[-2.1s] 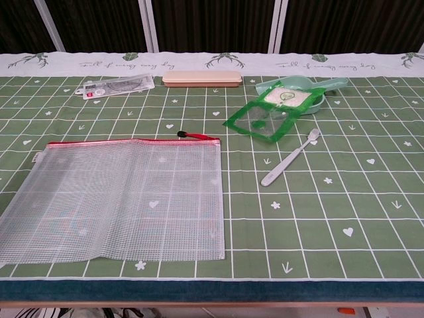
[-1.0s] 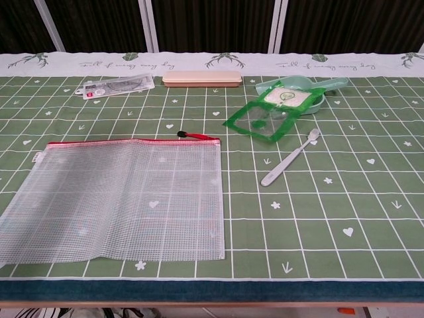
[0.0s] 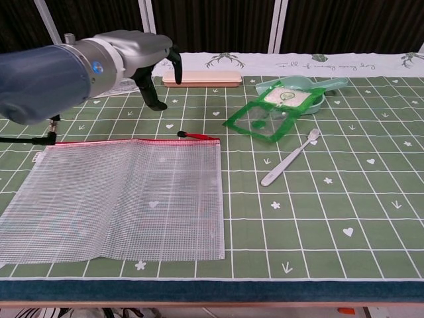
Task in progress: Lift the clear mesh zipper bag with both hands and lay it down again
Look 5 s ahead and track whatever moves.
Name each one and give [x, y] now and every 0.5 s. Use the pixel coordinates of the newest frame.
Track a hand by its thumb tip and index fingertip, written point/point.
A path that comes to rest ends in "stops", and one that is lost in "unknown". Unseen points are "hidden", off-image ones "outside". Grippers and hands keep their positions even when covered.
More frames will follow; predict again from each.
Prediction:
clear mesh bag with red zipper: [121, 200] [121, 200] [121, 200] [121, 200] [121, 200] [121, 200] [122, 200] [129, 192] [155, 172] [180, 156] [190, 150]
left robot hand: [164, 107]/[179, 82] [176, 121]/[186, 104] [185, 136]/[193, 122] [185, 141]/[192, 128] [186, 142]/[191, 134] [185, 142]/[190, 135] [189, 133]/[195, 126] [203, 95]/[210, 88] [222, 46]/[232, 39] [238, 15]/[247, 8] [244, 5]/[253, 0]
right robot hand: outside outside outside outside outside outside outside outside outside [380, 95]/[371, 58] [302, 78]/[300, 57]

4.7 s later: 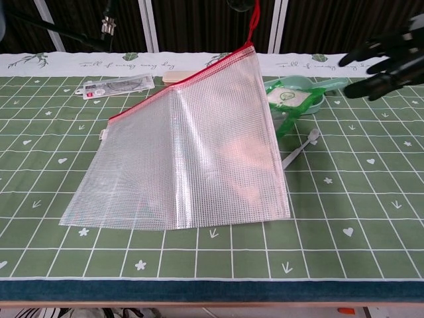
clear mesh bag with red zipper: [187, 152] [192, 148] [195, 145] [199, 142] [201, 140] [207, 134] [228, 119] [241, 96] [234, 76] [226, 67] [230, 67]
left robot hand: [242, 8]/[252, 1] [245, 2]/[254, 0] outside outside outside outside [198, 6]/[207, 2] [171, 13]/[178, 5] [130, 12]/[137, 5] [80, 11]/[87, 4] [62, 19]/[67, 13]
right robot hand: [346, 92]/[340, 64] [273, 69]/[274, 52] [241, 51]/[247, 44] [247, 41]/[252, 37] [252, 36]/[255, 32] [254, 24]/[258, 21] [265, 5]/[270, 4] outside outside outside outside

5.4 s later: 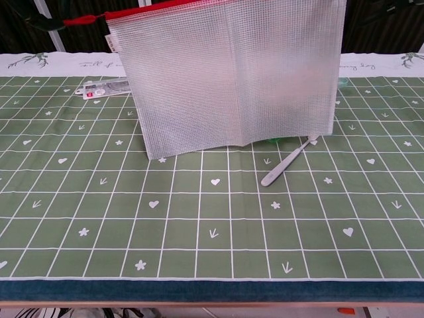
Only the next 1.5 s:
clear mesh bag with red zipper: [227, 70] [230, 125] stops
left robot hand: [58, 26]/[62, 21] [59, 49]/[46, 9] [33, 62]/[17, 17] outside
right robot hand: outside [332, 12]/[337, 4] [379, 47]/[384, 20] outside

